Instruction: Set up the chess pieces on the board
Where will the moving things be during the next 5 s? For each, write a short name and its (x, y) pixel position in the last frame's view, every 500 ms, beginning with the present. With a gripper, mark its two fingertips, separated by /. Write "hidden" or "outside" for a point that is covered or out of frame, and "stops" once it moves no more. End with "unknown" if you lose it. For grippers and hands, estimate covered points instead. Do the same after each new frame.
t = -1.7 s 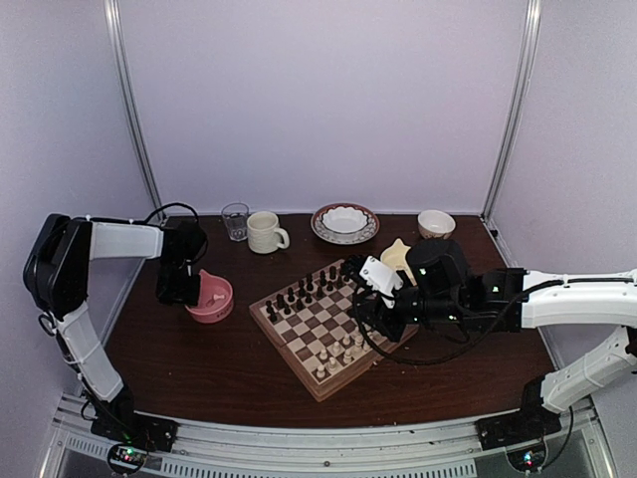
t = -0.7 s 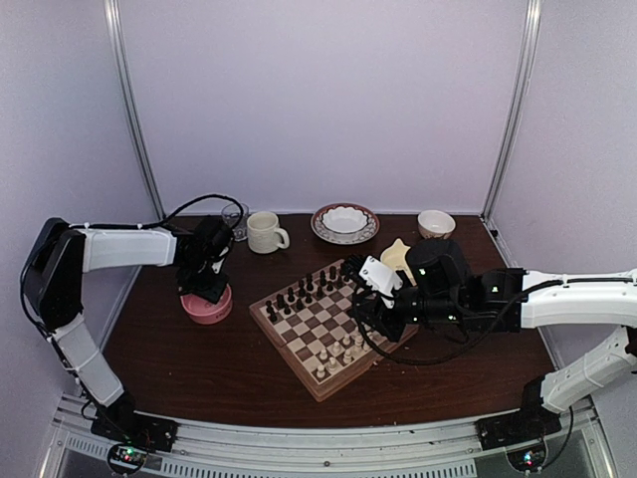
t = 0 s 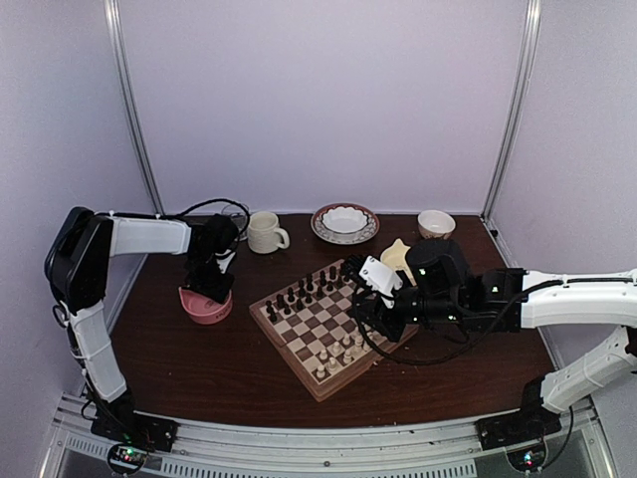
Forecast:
white chess pawn: hidden (211, 303) hidden hidden hidden hidden (234, 303) (263, 318) (277, 326) hidden hidden
robot's left gripper: (208, 294)/(223, 301) (213, 293)/(224, 298) (205, 300)/(218, 304) (205, 304)/(214, 307) (202, 305)/(207, 307) (197, 289)/(202, 291) (230, 308)/(234, 309) (260, 321)/(263, 325) (274, 330)/(277, 334) (279, 335)/(282, 339) (281, 336)/(283, 341)
robot's right gripper: (349, 313)/(355, 301) (349, 312)/(355, 301) (349, 312)/(355, 301) (349, 313)/(355, 301) (349, 313)/(356, 301) (349, 313)/(356, 301) (333, 330)/(340, 318) (286, 309)/(294, 303) (283, 331)/(291, 326) (279, 332)/(286, 329) (276, 333)/(283, 331)

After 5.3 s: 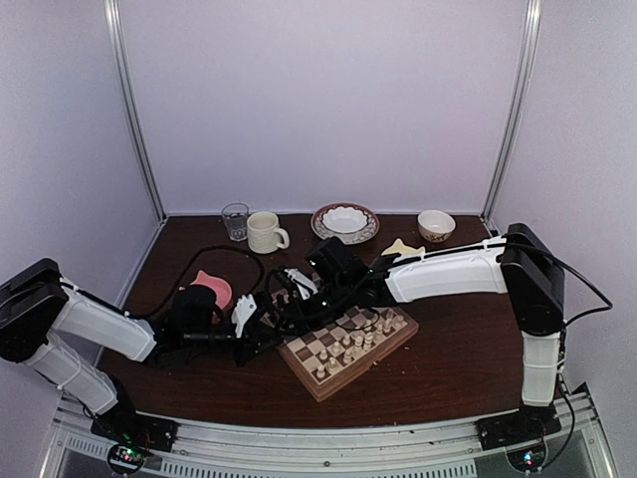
white chess pawn: hidden (286, 341) (304, 338) hidden hidden hidden hidden hidden (312, 361) stops
robot's left gripper: (280, 335)/(282, 340) (277, 329)/(284, 343) (251, 305)/(264, 322) (222, 290)/(240, 305) (222, 293)/(241, 308) stops
robot's right gripper: (276, 333)/(283, 331) (283, 334)/(286, 333) (303, 333)/(306, 331) (310, 358)/(311, 355) (309, 359)/(311, 356) (308, 361)/(309, 357) (306, 365)/(310, 356) (299, 352)/(308, 334) (354, 290)/(387, 261) (394, 284)/(408, 275) (391, 307)/(403, 300)

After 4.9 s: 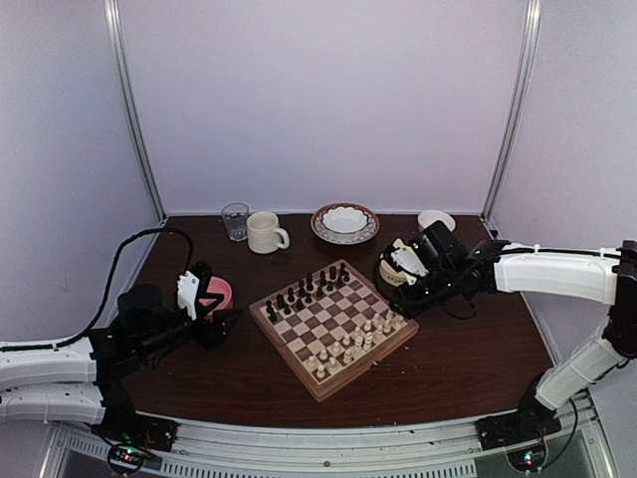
robot's left gripper: (223, 297)/(242, 311) (223, 298)/(242, 311) (224, 298)/(242, 311) (224, 298)/(242, 312) (223, 299)/(242, 312) (223, 299)/(242, 312) (223, 299)/(242, 312) (223, 299)/(242, 312) (222, 298)/(241, 311) (186, 284)/(222, 292) (152, 253)/(192, 258)
robot's right gripper: (391, 307)/(403, 300) (392, 308)/(401, 304) (389, 309)/(397, 305) (388, 311)/(394, 308) (387, 312)/(393, 309) (388, 312)/(392, 310) (388, 311)/(392, 309) (386, 310)/(391, 308) (383, 307)/(397, 300) (414, 267)/(443, 257) (468, 263)/(507, 257)

